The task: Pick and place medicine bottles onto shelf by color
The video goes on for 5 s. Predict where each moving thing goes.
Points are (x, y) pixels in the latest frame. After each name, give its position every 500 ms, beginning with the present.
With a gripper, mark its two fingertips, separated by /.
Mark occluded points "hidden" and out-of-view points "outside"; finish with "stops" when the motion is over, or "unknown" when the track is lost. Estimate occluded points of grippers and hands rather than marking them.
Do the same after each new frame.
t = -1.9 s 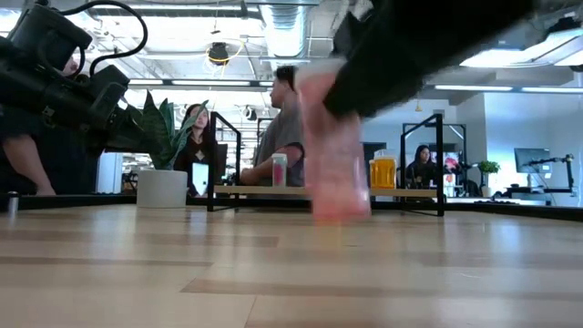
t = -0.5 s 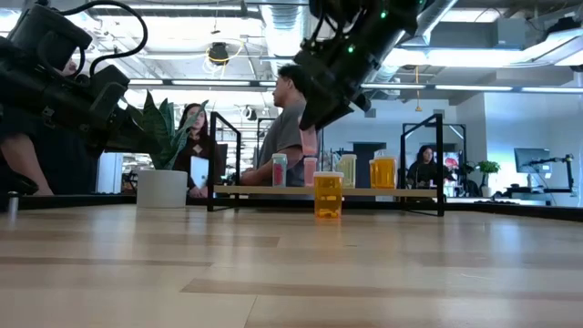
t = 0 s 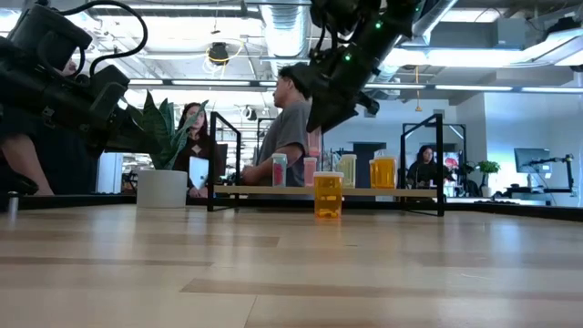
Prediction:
pink medicine bottle: (314, 139) (313, 157) (312, 159) (312, 161) (312, 163) stops
robot's right gripper: (307, 131)/(315, 133) (305, 152)/(315, 154) (304, 141)/(315, 142) (302, 150)/(313, 152) (304, 156)/(316, 158) stops

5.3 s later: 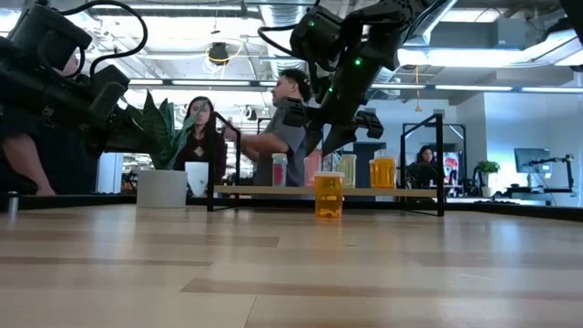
orange medicine bottle: (328, 195) (328, 195) (328, 195) (328, 195) (328, 195) (328, 195) (328, 195) (328, 195) (328, 195) (323, 194) (340, 179)
robot's right gripper: (306, 152)/(320, 154) (301, 159)/(315, 160) (300, 161)/(317, 162) (298, 151)/(323, 154) (318, 128)/(345, 133) (332, 136)/(361, 145) (317, 144)/(350, 158) (304, 164)/(348, 180) (297, 191)/(341, 201) (304, 193)/(334, 200) (320, 183)/(346, 188)

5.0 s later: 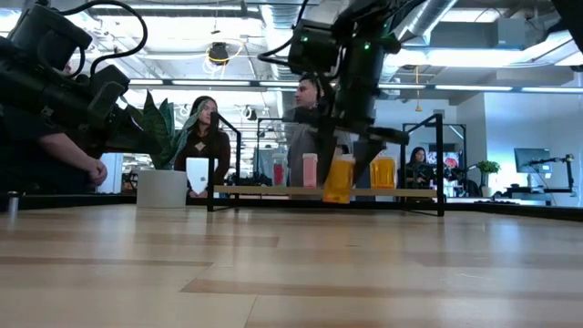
orange medicine bottle: (340, 179) (376, 151) (384, 156) (392, 161) (393, 163) (392, 165) stops
robot's right gripper: (320, 183)/(346, 188) (363, 156)/(387, 157) (379, 160)/(404, 161) (382, 162)/(405, 164) (380, 168)/(402, 170) (380, 169)/(403, 170) (380, 169)/(403, 170) (380, 169)/(403, 170) (380, 169)/(403, 170) (381, 169)/(404, 171) (376, 168)/(400, 170)

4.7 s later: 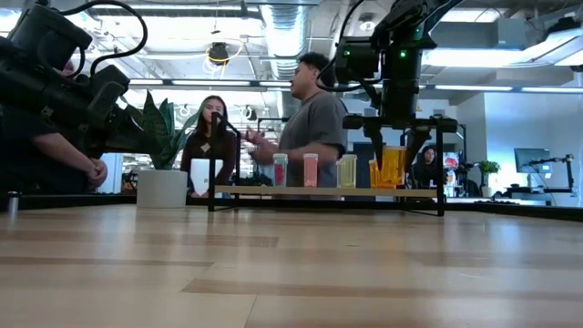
robot's right gripper: (381, 169)/(404, 170) (373, 168)/(396, 170) (374, 173)/(397, 174) (377, 173)/(400, 173) (376, 176)/(401, 177) (375, 176)/(402, 176) (376, 175)/(402, 175) (377, 165)/(404, 164) (384, 163)/(411, 161) (382, 162)/(409, 161) (390, 163)/(418, 163)

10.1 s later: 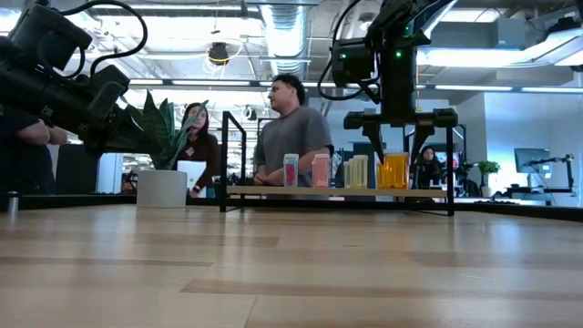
robot's right gripper: (385, 164)/(415, 164) (384, 164)/(414, 164) (386, 159)/(418, 159) (388, 101)/(432, 110) (407, 35)/(446, 54) (443, 20)/(463, 53) (447, 30)/(438, 70) (440, 57)/(426, 90) (436, 86)/(427, 114) (437, 102)/(430, 128) (441, 120)/(434, 144)

